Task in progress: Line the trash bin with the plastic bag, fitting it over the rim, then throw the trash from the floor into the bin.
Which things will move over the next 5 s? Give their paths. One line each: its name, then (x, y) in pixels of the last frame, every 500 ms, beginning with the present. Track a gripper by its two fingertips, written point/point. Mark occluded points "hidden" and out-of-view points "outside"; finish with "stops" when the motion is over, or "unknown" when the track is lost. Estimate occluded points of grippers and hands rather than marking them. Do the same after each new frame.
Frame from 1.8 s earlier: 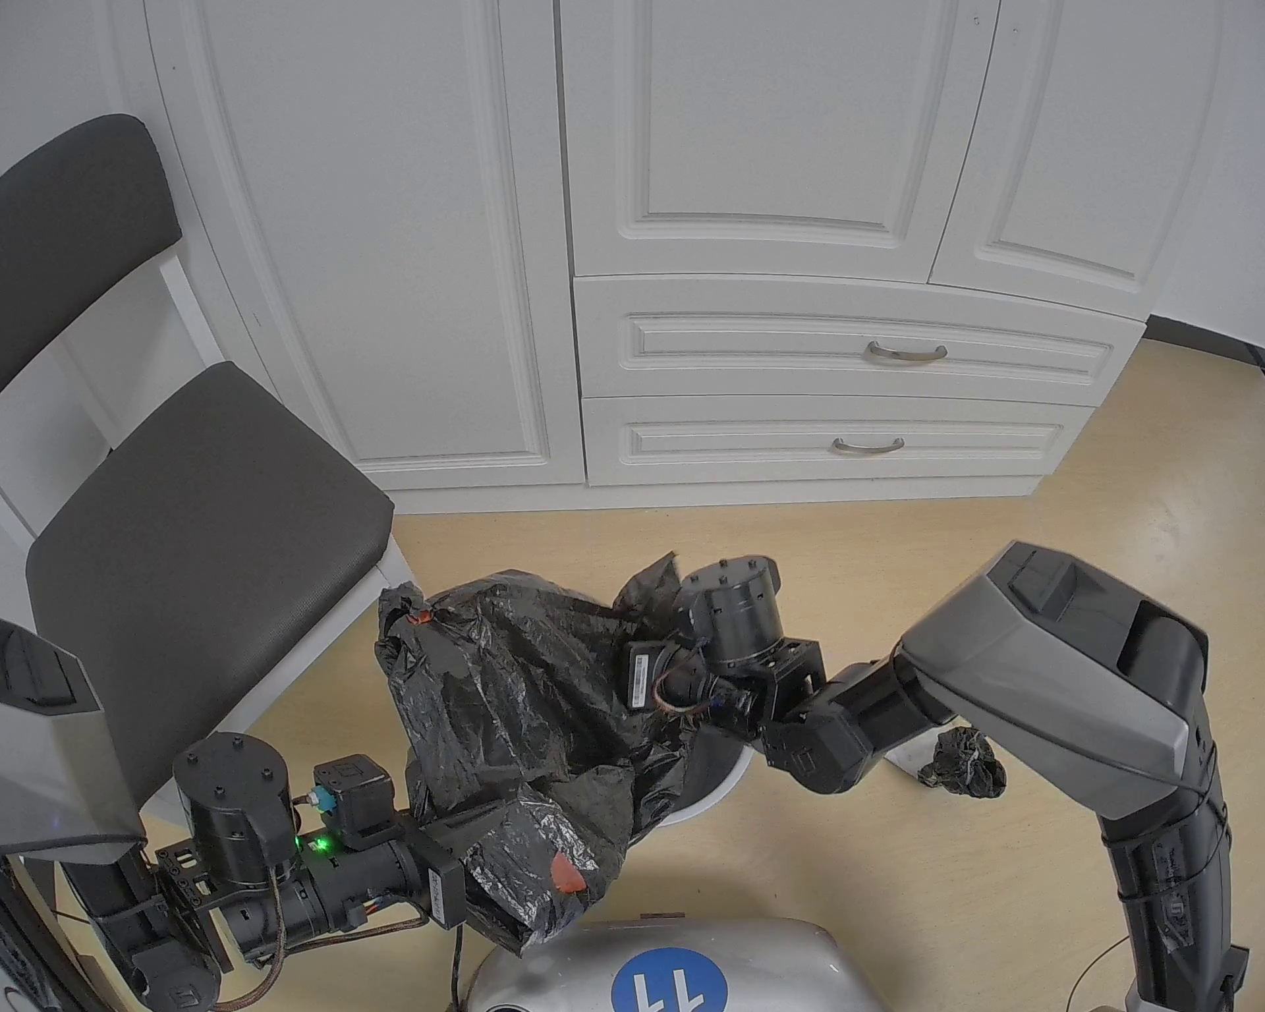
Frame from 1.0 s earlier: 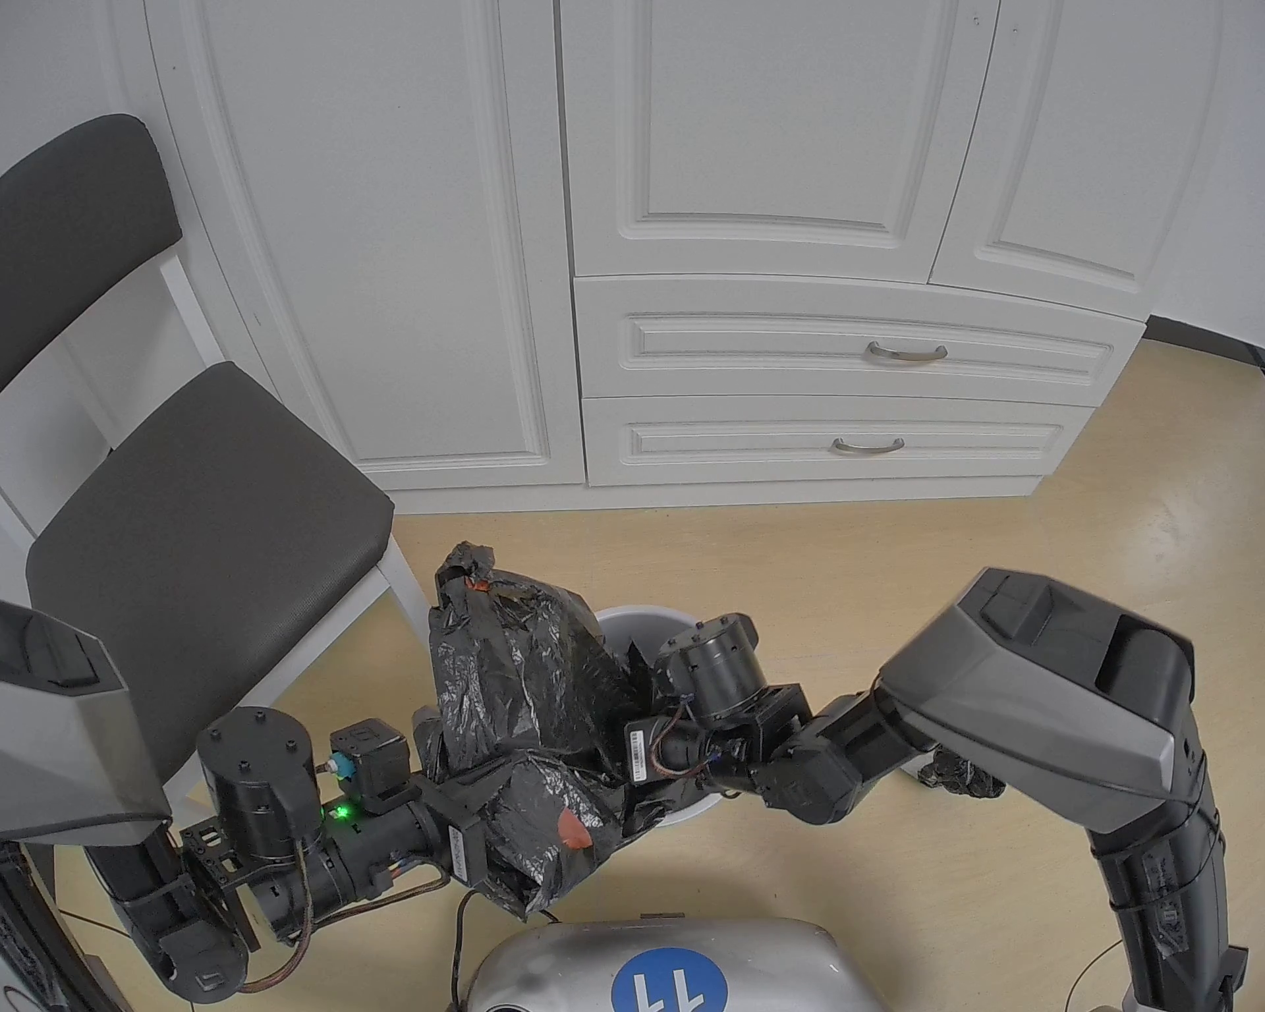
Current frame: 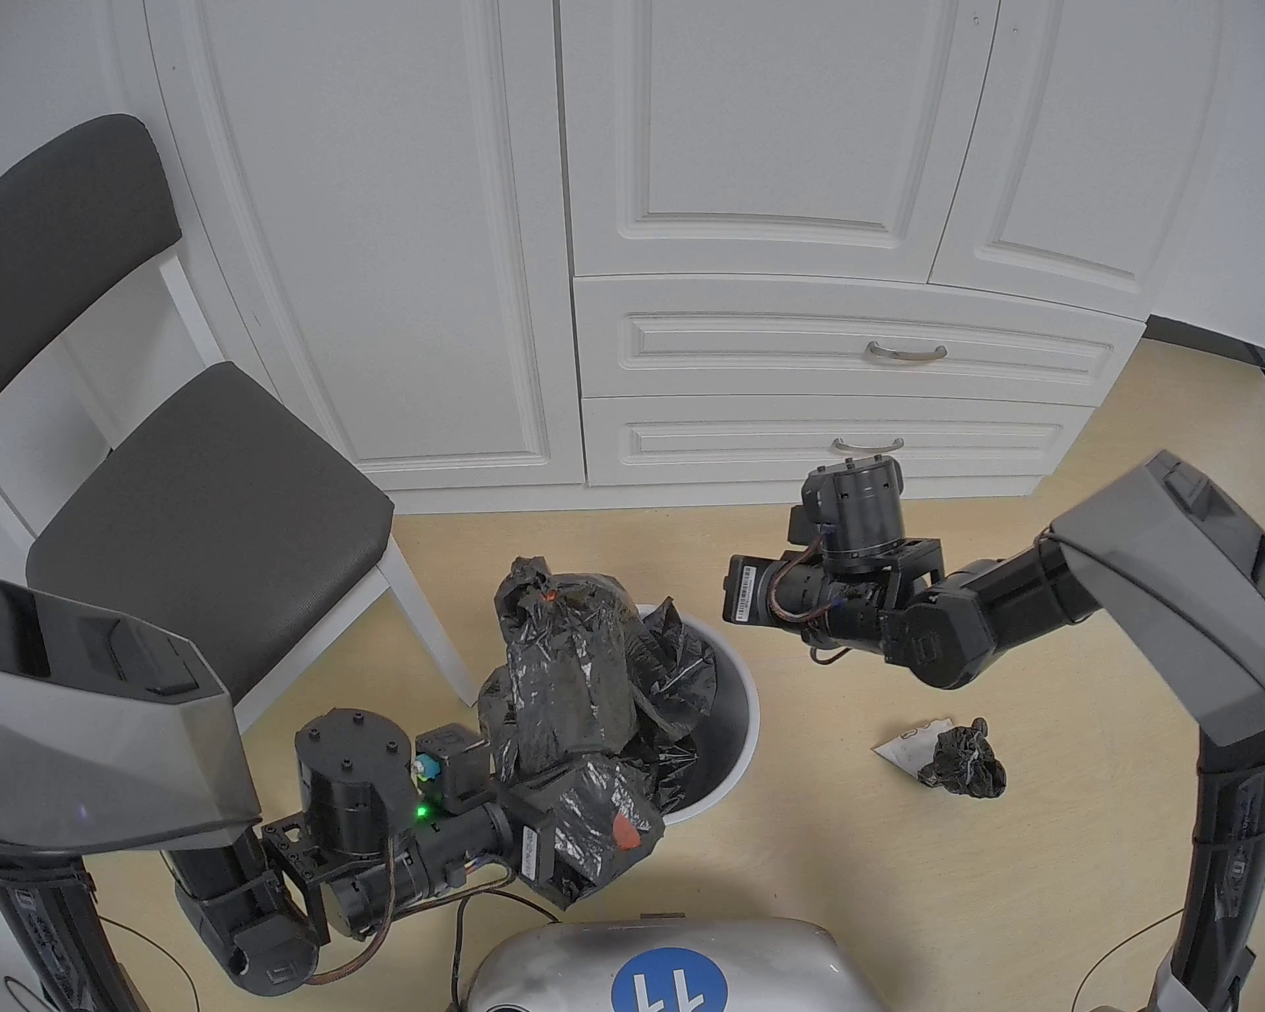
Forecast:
black plastic bag: (599, 719) (569, 756) (577, 738) (596, 714) (618, 702) (641, 689) (653, 684) (650, 690) (654, 686) (664, 676) (668, 674)
robot's left gripper: (564, 769)/(569, 772) (511, 824)/(517, 828) (529, 779)/(535, 782) (563, 738)/(569, 741) (598, 695)/(604, 697) (671, 664)/(677, 665) (661, 705)/(666, 706) (657, 698)/(662, 699) (628, 713)/(730, 744) (610, 700)/(726, 755) (602, 713)/(710, 767)
robot's right gripper: (726, 584)/(730, 585) (638, 623)/(642, 624) (615, 690)/(620, 691) (649, 627)/(653, 628) (755, 510)/(759, 512) (823, 467)/(827, 468) (833, 461)/(838, 463) (820, 503)/(825, 503) (808, 558)/(813, 557) (767, 606)/(772, 605) (751, 632)/(756, 630)

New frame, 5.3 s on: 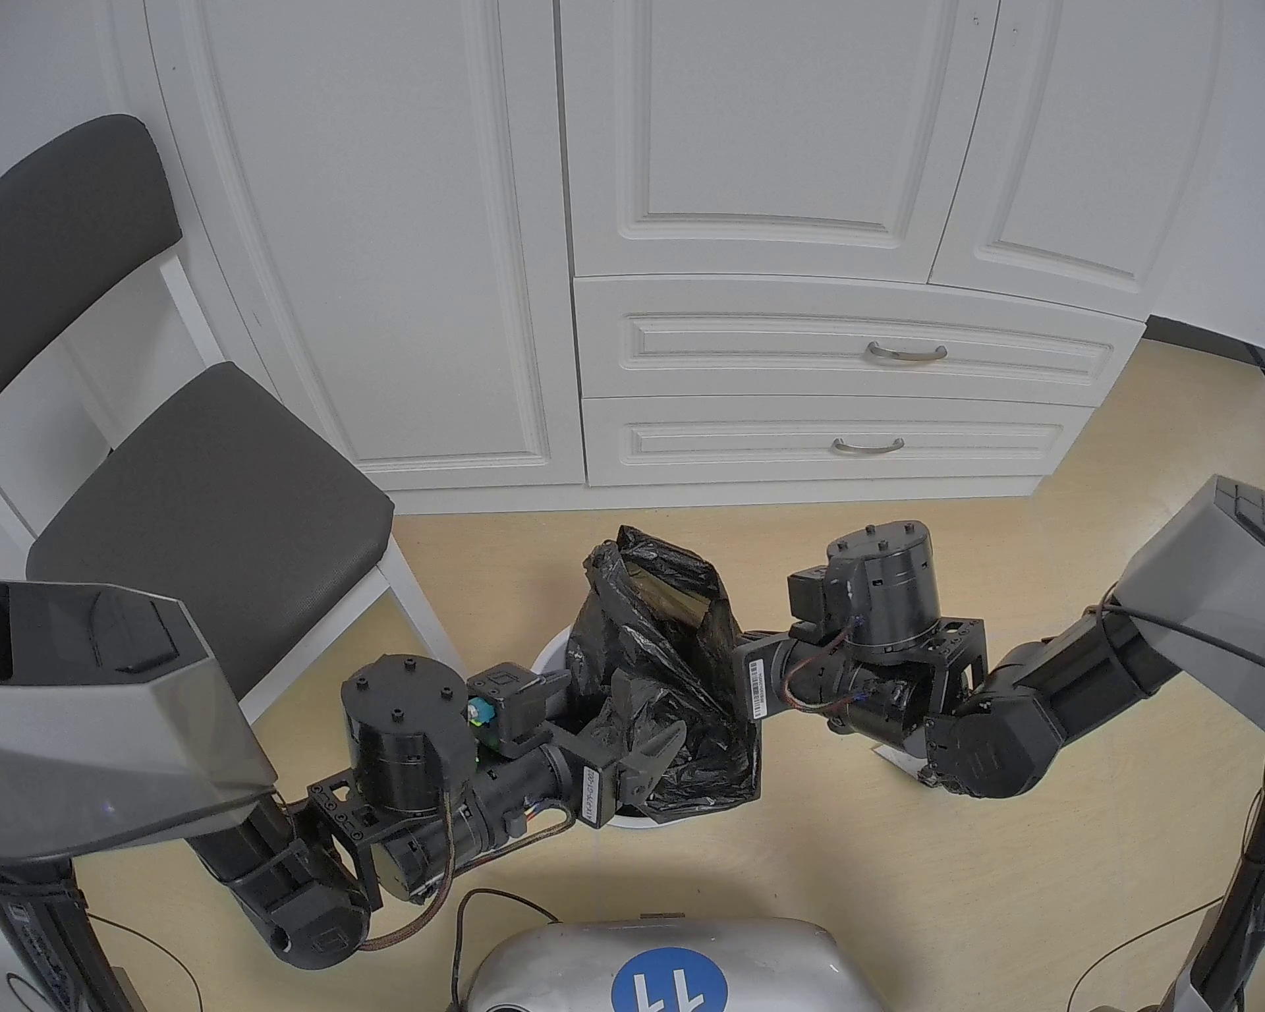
black plastic bag: (664, 680) (664, 680) (664, 680) (666, 680) (632, 688) (615, 700) (616, 705) (618, 711) (622, 712) (627, 710) (642, 694)
robot's left gripper: (567, 681)/(677, 730) (556, 666)/(668, 716) (554, 669)/(665, 719) (554, 673)/(664, 721) (505, 635)/(612, 670) (478, 692)/(577, 743) (427, 727)/(516, 789) (484, 675)/(591, 718) (548, 702)/(652, 730) (600, 704)/(606, 705) (542, 653)/(547, 654)
robot's right gripper: (743, 640)/(748, 638) (718, 622)/(754, 615) (701, 627)/(792, 614) (716, 630)/(722, 630) (665, 621)/(670, 621) (663, 615)/(669, 615) (705, 627)/(710, 626) (686, 642)/(692, 641) (685, 637)/(690, 635) (697, 644)/(702, 642) (765, 627)/(770, 625)

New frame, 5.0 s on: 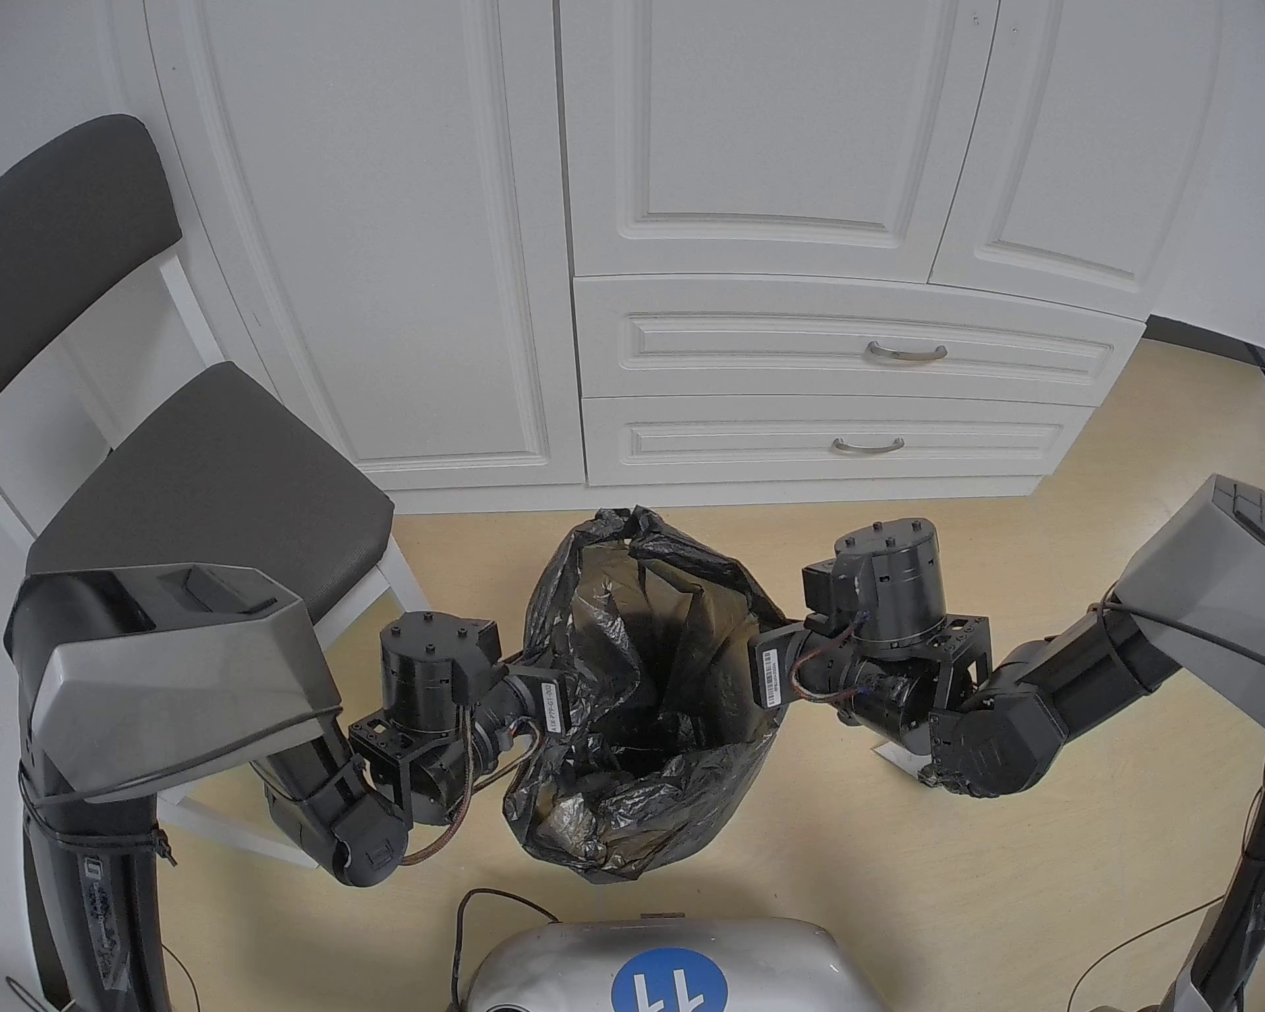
black plastic bag: (642, 694) (645, 690) (640, 708) (633, 737) (637, 743) (638, 737) (635, 736) (633, 761) (639, 743) (646, 717) (648, 713)
robot's left gripper: (542, 653)/(547, 654) (515, 635)/(520, 635) (481, 671)/(486, 672) (458, 704)/(462, 707) (468, 723)/(473, 725) (488, 684)/(492, 686) (471, 685)/(476, 687) (488, 747)/(493, 749) (505, 714)/(509, 715) (515, 676)/(519, 677) (512, 667)/(517, 667)
robot's right gripper: (765, 627)/(770, 625) (784, 598)/(788, 597) (776, 611)/(781, 611) (802, 646)/(807, 644) (803, 667)/(808, 665) (782, 632)/(786, 631) (780, 633)/(784, 632) (775, 700)/(779, 698) (768, 660)/(772, 659) (782, 612)/(786, 613) (791, 609)/(795, 609)

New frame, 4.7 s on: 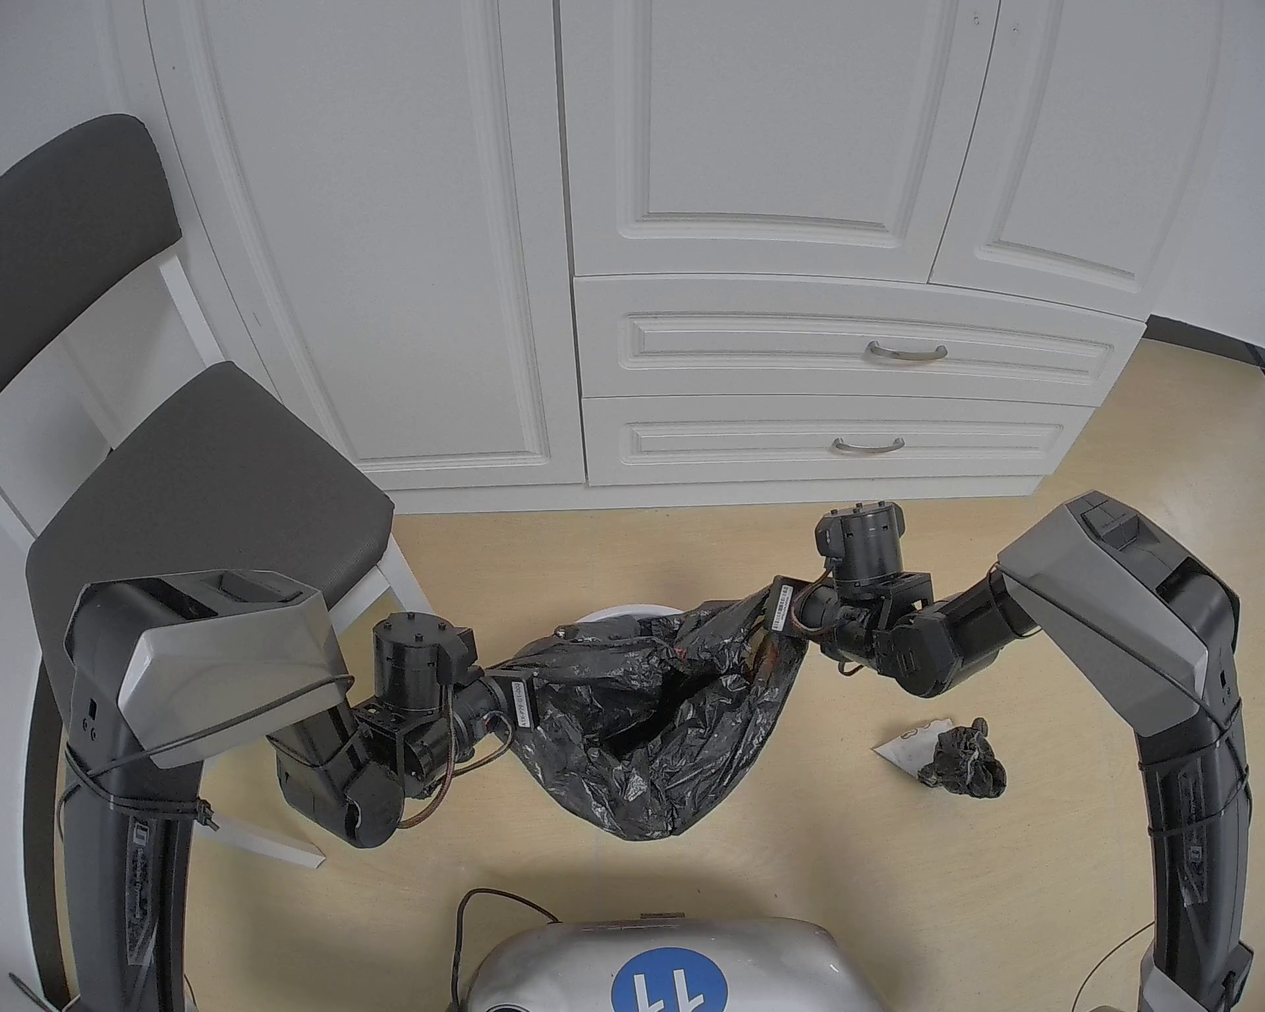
robot's left gripper: (516, 667)/(521, 667) (505, 690)/(509, 691) (498, 671)/(503, 672) (500, 675)/(505, 676) (507, 660)/(512, 660) (514, 664)/(518, 664) (468, 662)/(557, 672) (436, 648)/(527, 653) (426, 648)/(515, 652) (423, 647)/(512, 651) (427, 660)/(518, 676)
robot's right gripper: (786, 599)/(790, 600) (795, 619)/(799, 620) (808, 616)/(812, 616) (779, 616)/(840, 618) (807, 661)/(891, 635) (801, 642)/(888, 595) (699, 715)/(774, 639) (652, 704)/(719, 627) (650, 675)/(717, 610) (692, 578)/(696, 574) (698, 634)/(702, 630)

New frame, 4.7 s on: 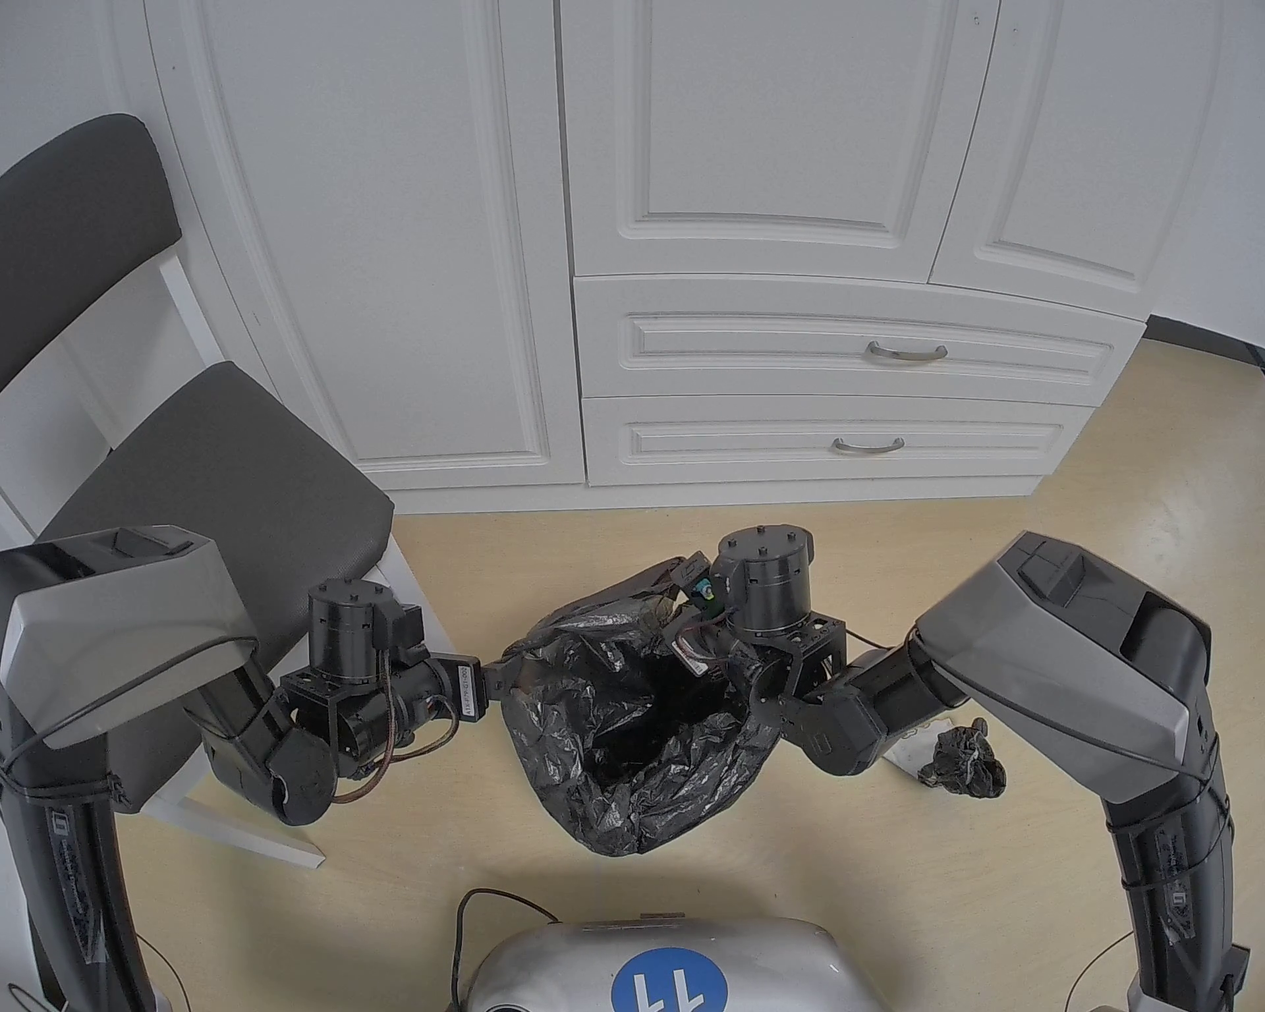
robot's left gripper: (424, 652)/(514, 660) (427, 658)/(518, 675) (426, 643)/(518, 659) (426, 641)/(518, 657) (429, 641)/(521, 658) (448, 645)/(541, 664) (476, 675)/(568, 698) (458, 649)/(548, 662) (437, 625)/(522, 618) (443, 623)/(526, 611) (442, 639)/(524, 628)
robot's right gripper: (698, 580)/(702, 576) (690, 641)/(694, 638) (678, 554)/(682, 551) (681, 532)/(688, 530) (642, 530)/(734, 504) (704, 615)/(800, 595) (727, 605)/(822, 595) (742, 614)/(831, 606) (741, 598)/(825, 602) (748, 599)/(828, 606) (752, 625)/(830, 631)

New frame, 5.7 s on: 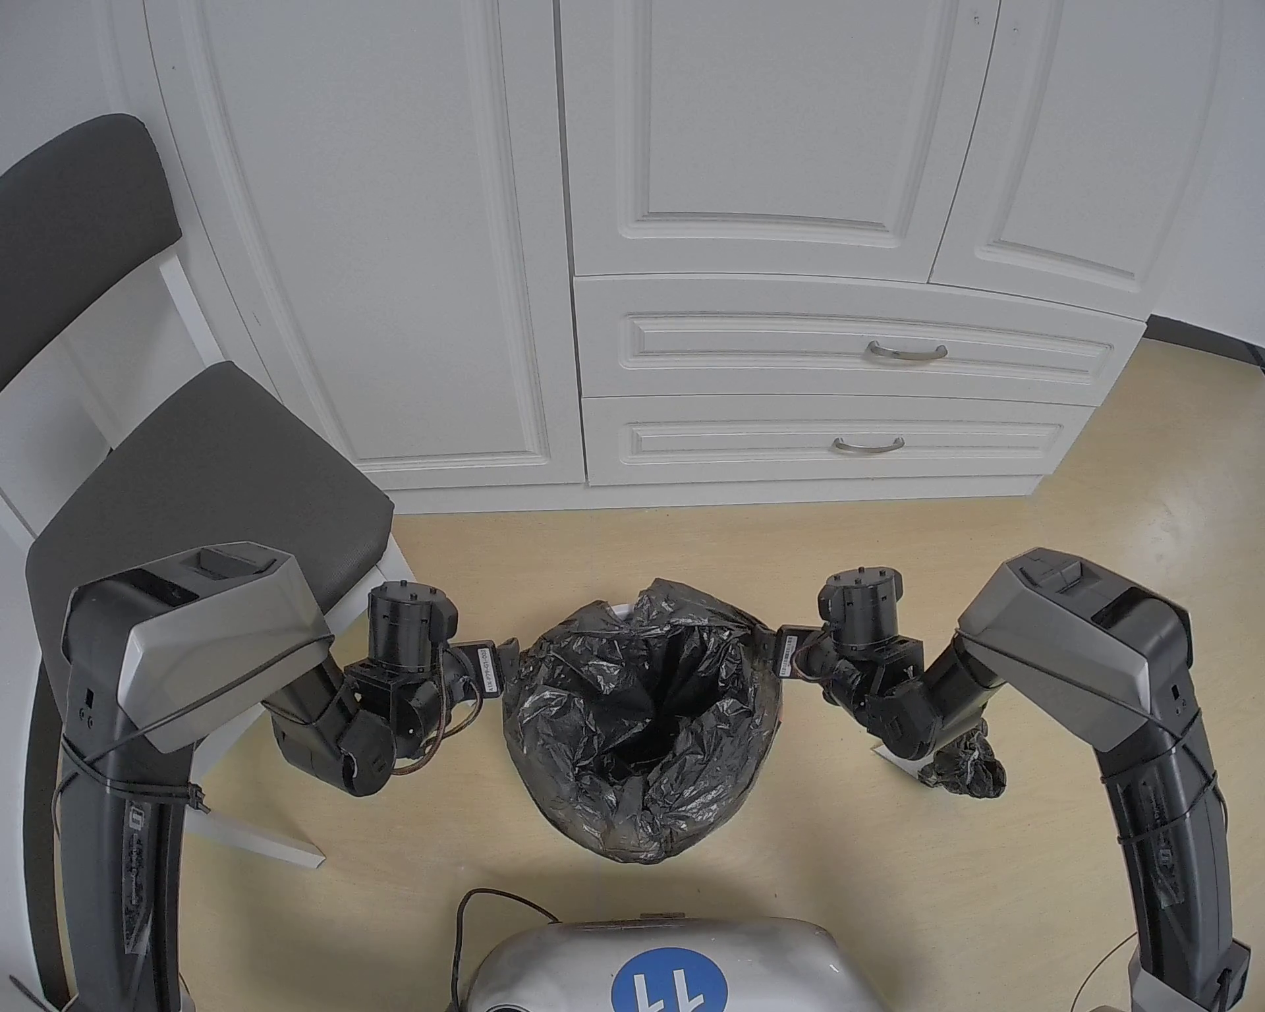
robot's left gripper: (427, 653)/(511, 645) (456, 668)/(548, 671) (454, 705)/(544, 726) (437, 716)/(524, 735) (448, 687)/(537, 703) (472, 648)/(565, 661) (431, 629)/(526, 638) (388, 628)/(485, 634) (378, 643)/(475, 649) (375, 651)/(472, 657) (375, 654)/(472, 660)
robot's right gripper: (762, 628)/(841, 633) (764, 608)/(848, 611) (757, 621)/(842, 620) (752, 643)/(840, 635) (758, 656)/(846, 641) (768, 719)/(851, 683) (749, 652)/(830, 631) (728, 576)/(807, 582) (720, 682)/(807, 659) (710, 739)/(794, 700) (724, 687)/(809, 662)

